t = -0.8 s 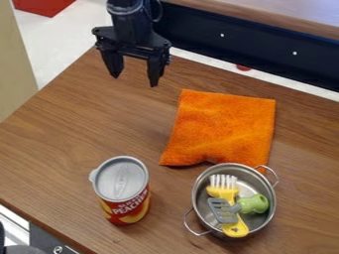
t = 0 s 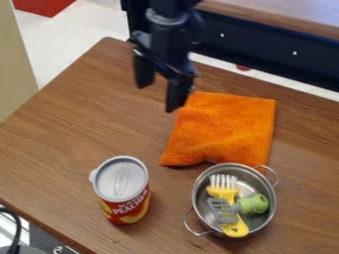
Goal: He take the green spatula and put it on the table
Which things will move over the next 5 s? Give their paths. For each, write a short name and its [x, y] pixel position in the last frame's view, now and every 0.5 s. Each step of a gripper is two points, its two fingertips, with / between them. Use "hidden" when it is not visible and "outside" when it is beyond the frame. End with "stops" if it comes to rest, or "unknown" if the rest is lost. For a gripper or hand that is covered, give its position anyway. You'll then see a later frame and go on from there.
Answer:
green-handled spatula: [238, 207] [238, 207] [238, 207] [238, 207] [238, 207] [237, 208] [234, 208] [233, 203] [229, 186] [208, 156] [157, 123]
yellow dish brush: [227, 205] [227, 205] [227, 205] [227, 205] [227, 205] [226, 205] [222, 205] [221, 206] stops
black robot gripper: [141, 88]/[170, 111] [200, 119]/[216, 153] [233, 135]/[247, 177] [238, 154]/[249, 193] [243, 174]/[251, 210] [244, 187]/[251, 219] [242, 195]/[248, 223] [242, 196]/[246, 217] [240, 183]/[243, 200] [222, 152]/[227, 168] [167, 115]/[177, 128]

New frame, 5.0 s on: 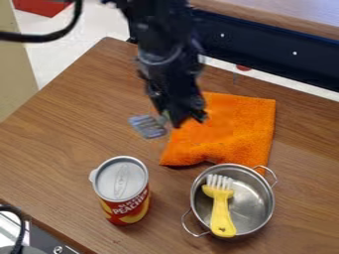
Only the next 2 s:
green-handled spatula: [157, 123] [134, 105] [136, 105] [137, 111] [140, 118]
black robot gripper: [167, 115]/[177, 128] [134, 100]/[149, 108] [132, 102]/[148, 107] [131, 108]/[147, 112] [126, 109]/[148, 115]

